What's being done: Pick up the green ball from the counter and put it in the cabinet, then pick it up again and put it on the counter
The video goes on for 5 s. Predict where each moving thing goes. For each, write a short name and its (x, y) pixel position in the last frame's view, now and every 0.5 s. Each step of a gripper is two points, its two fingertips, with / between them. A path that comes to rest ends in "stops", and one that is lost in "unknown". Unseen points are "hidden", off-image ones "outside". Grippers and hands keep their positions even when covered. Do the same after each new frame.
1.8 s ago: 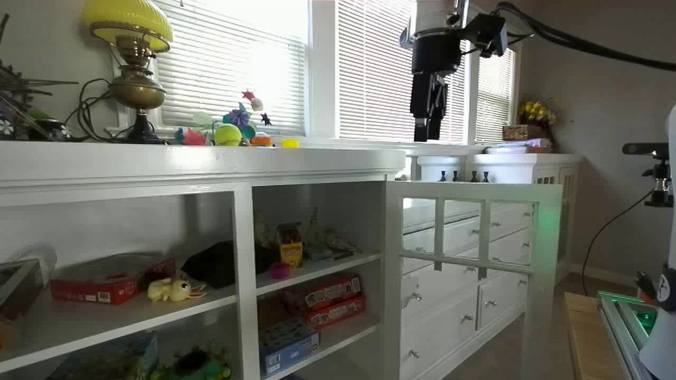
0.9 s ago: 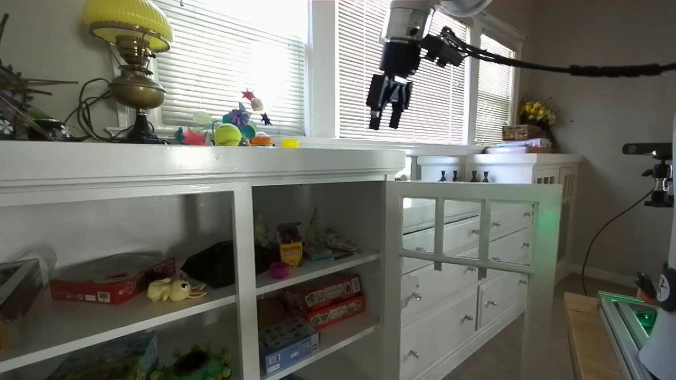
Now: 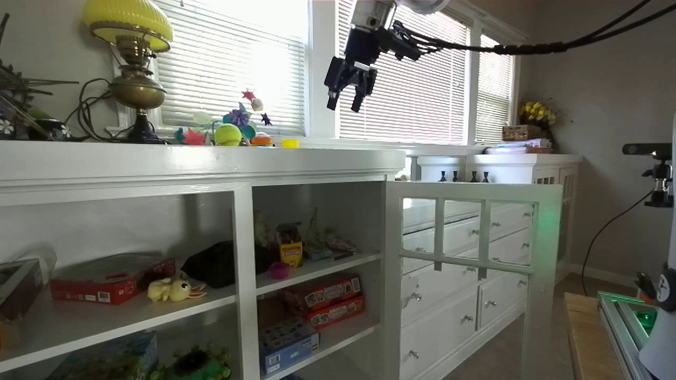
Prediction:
green tennis ball: (227, 136) (227, 136) (227, 136) (227, 136) (227, 136) (227, 136) (228, 136) (223, 129) (210, 107) (210, 114) (210, 155)
gripper: (354, 110)/(332, 109) (337, 108)/(314, 106) (297, 106)/(274, 104) (269, 117)/(246, 116) (255, 121)/(231, 121) (249, 126)/(226, 127) (245, 131)/(222, 133) (235, 134)/(219, 135) (216, 100)/(199, 97) (219, 111)/(207, 107) (219, 154)/(215, 157)

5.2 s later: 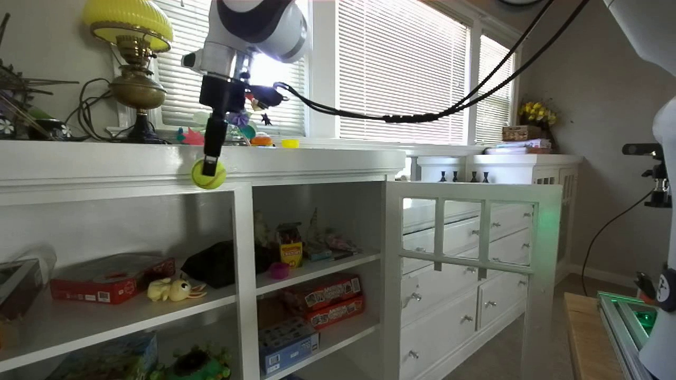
green tennis ball: (208, 173) (190, 199) (179, 210) (169, 218) (163, 237) (161, 253) (164, 259) (165, 260) (164, 261) (158, 272) (137, 282)
gripper: (212, 168)/(210, 174) (190, 192)/(191, 203) (183, 206)/(189, 219) (168, 209)/(181, 226) (162, 224)/(178, 243) (155, 240)/(174, 260) (159, 246)/(179, 266) (159, 246)/(179, 266) (159, 246)/(179, 266) (156, 258)/(170, 281) (136, 293)/(142, 321)

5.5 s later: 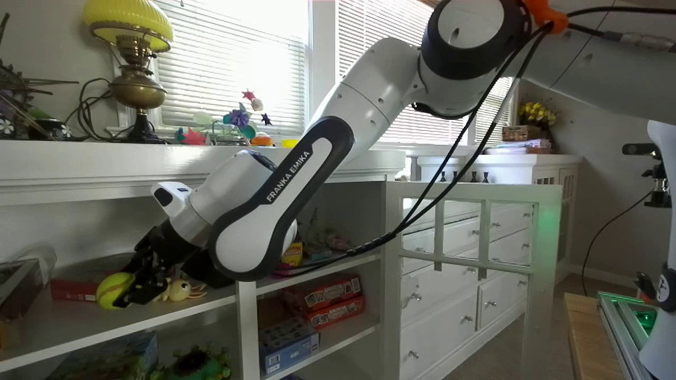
green tennis ball: (117, 291) (125, 288) (120, 285) (112, 282) (108, 281) (99, 285) (88, 313) (74, 362) hidden hidden hidden
gripper: (124, 276)/(120, 303) (136, 272)/(130, 297) (119, 273)/(111, 298) (113, 268)/(103, 291) (118, 267)/(108, 290) (114, 268)/(105, 292) (94, 293)/(86, 319) (75, 343)/(72, 374) outside outside outside

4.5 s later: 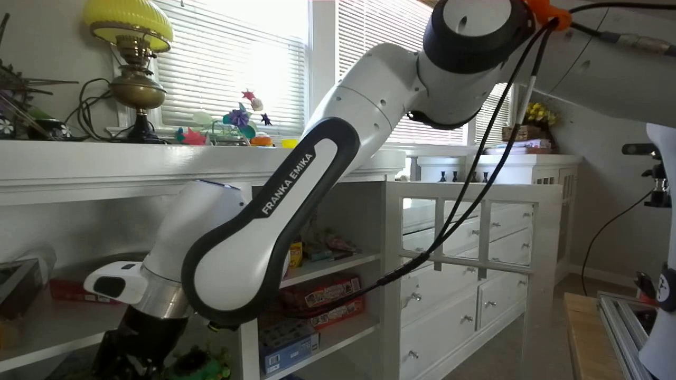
green tennis ball: hidden hidden (227, 347) (243, 238) (252, 170) (294, 136) (323, 116) (354, 105) (382, 96) (400, 89) (401, 88)
gripper: outside outside (214, 334)/(247, 352) (236, 230)/(256, 242) (253, 165)/(262, 171) (294, 130)/(301, 133) (326, 114)/(324, 118) (361, 104)/(353, 107) (389, 96)/(379, 98) (408, 89)/(397, 88) (408, 89)/(397, 88)

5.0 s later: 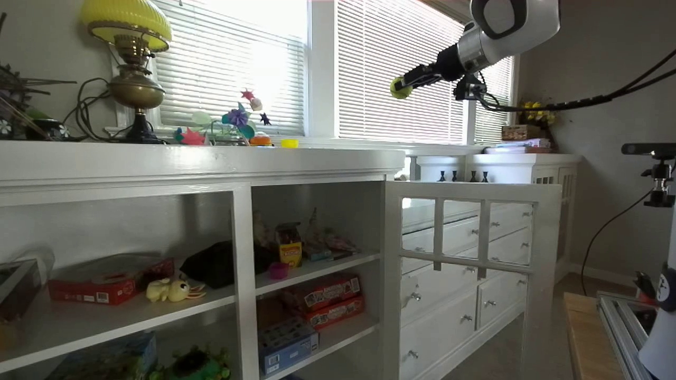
green tennis ball: (401, 88) (400, 90) (393, 99) (387, 111) (382, 120) (379, 126) (374, 134) (369, 140) (365, 141) stops
gripper: (408, 89)/(397, 88) (408, 90)/(397, 89) (400, 101)/(389, 99) (394, 113)/(383, 110) (390, 121)/(378, 119) (387, 127)/(374, 125) (382, 133)/(370, 133) (377, 141)/(365, 141) (373, 142)/(361, 142) (374, 124)/(357, 123) (386, 130)/(368, 131)

